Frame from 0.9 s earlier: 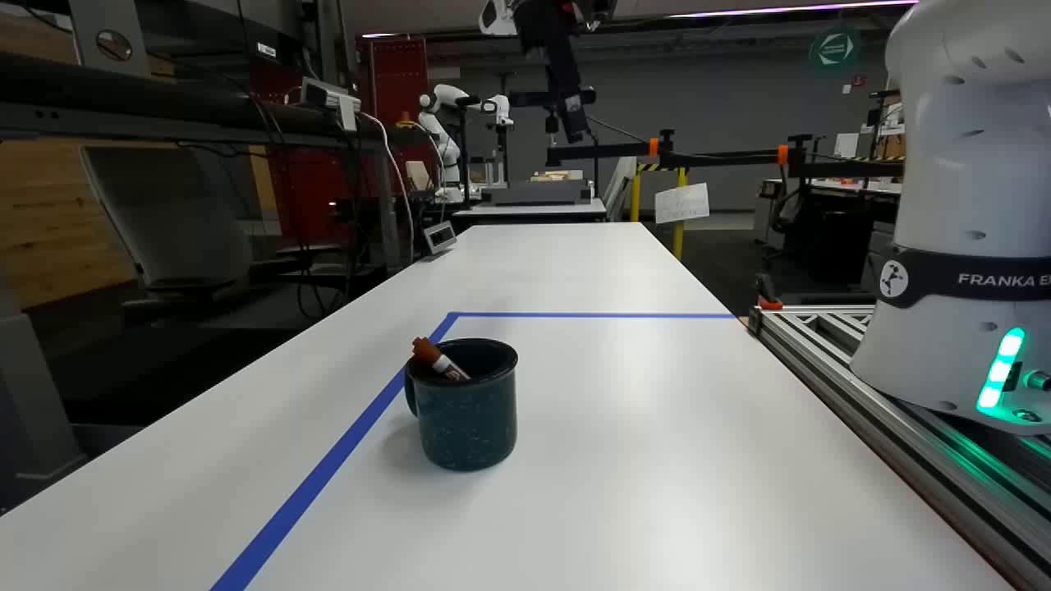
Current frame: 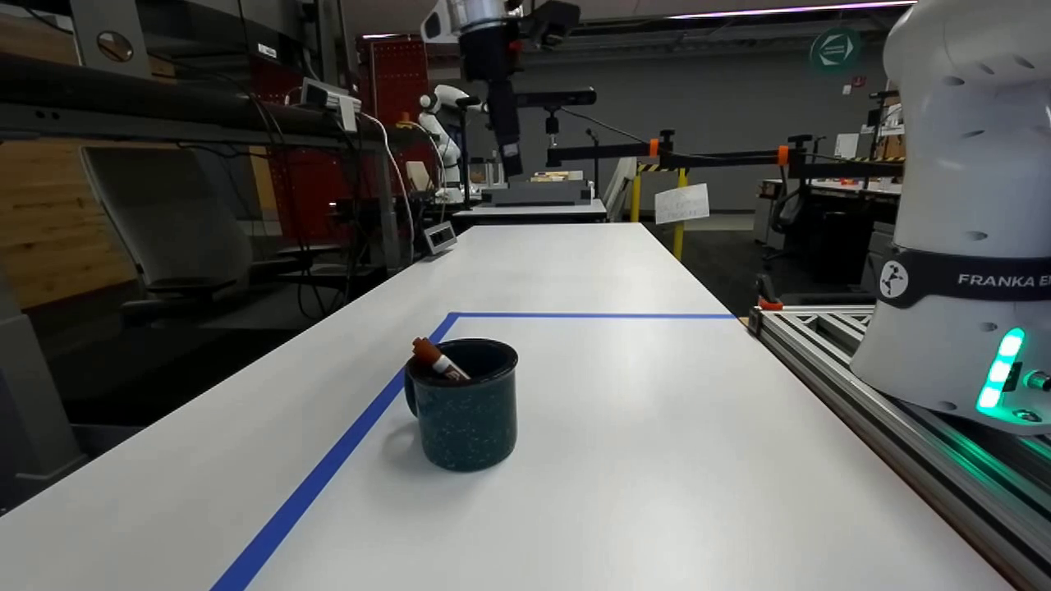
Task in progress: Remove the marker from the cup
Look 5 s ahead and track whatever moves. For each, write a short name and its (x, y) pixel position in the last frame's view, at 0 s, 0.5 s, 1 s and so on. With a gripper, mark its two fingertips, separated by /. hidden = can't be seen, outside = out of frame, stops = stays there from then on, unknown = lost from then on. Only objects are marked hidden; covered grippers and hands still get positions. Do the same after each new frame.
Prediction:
gripper: (511, 167)/(516, 174) (465, 200)/(476, 216) (427, 212)/(440, 233) (432, 252)/(441, 277) (443, 275)/(462, 313) (433, 283)/(456, 323) (423, 278)/(433, 318) (422, 292)/(416, 332) (419, 314)/(401, 352) (426, 325)/(412, 364) (422, 344)/(417, 363)

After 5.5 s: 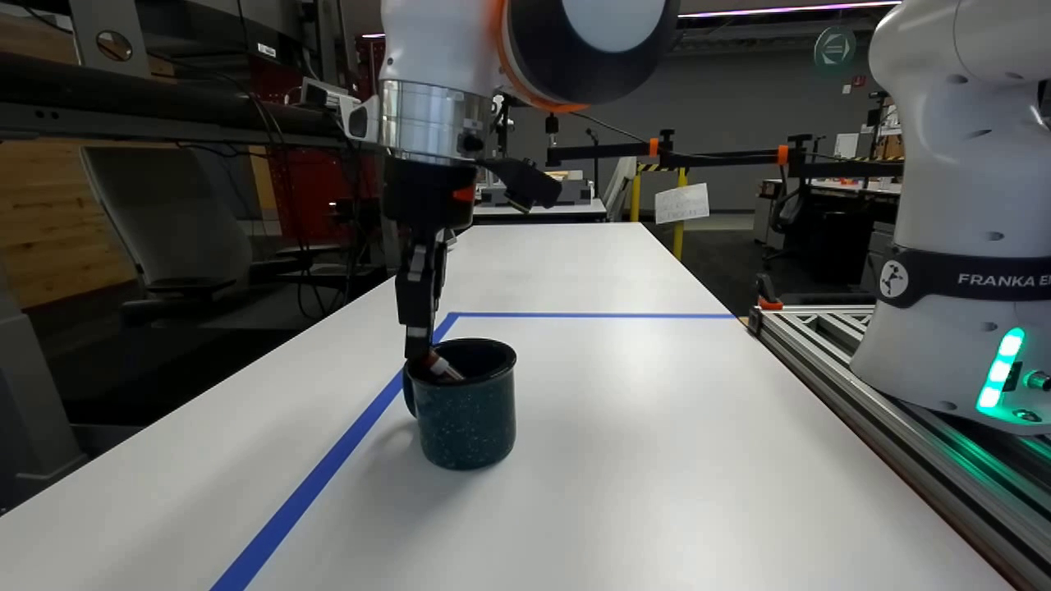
marker with red-brown cap: (458, 381) (444, 348) (458, 281) (494, 305) (518, 323) (533, 342) (537, 359) (529, 369) (522, 380) stops
gripper: (420, 348)/(418, 356) (406, 312)/(403, 319) (433, 238)/(428, 242) (482, 264)/(477, 267) (498, 287)/(491, 288) (517, 304)/(511, 304) (522, 338)/(516, 338) (502, 364)/(496, 366) (477, 355)/(458, 366) (485, 325)/(463, 344) (482, 290)/(465, 313)

